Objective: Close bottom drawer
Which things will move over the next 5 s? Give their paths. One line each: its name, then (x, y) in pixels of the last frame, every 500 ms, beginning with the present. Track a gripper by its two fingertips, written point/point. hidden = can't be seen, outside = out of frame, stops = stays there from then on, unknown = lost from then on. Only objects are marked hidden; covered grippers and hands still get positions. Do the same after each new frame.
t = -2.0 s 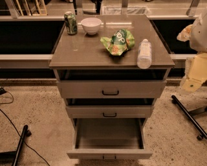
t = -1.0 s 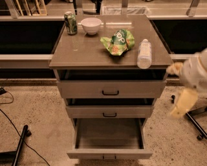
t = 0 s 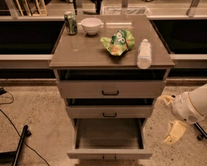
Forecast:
robot gripper with yellow fingers: (158, 99)/(164, 142) (144, 111)/(152, 151) (130, 126)/(140, 165) (129, 126)/(138, 165) (124, 128)/(129, 164) (120, 131)/(125, 165) (116, 134)/(122, 165) (120, 144)/(124, 165) (124, 154)/(126, 165) (126, 160)/(127, 164) (126, 160)/(126, 162)

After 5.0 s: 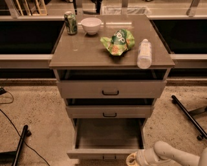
grey drawer with black handle: (110, 139) (110, 138) (110, 137) (110, 136) (109, 131) (109, 127) (109, 124) stops
robot gripper with yellow fingers: (126, 160)/(126, 162) (123, 159)/(124, 161) (121, 158)/(121, 160) (118, 156)/(119, 158) (119, 146)/(118, 157) (121, 135)/(118, 157) (124, 128)/(119, 153) (121, 130)/(118, 148) (120, 134)/(118, 143) (119, 135)/(119, 141) (120, 129)/(119, 148)

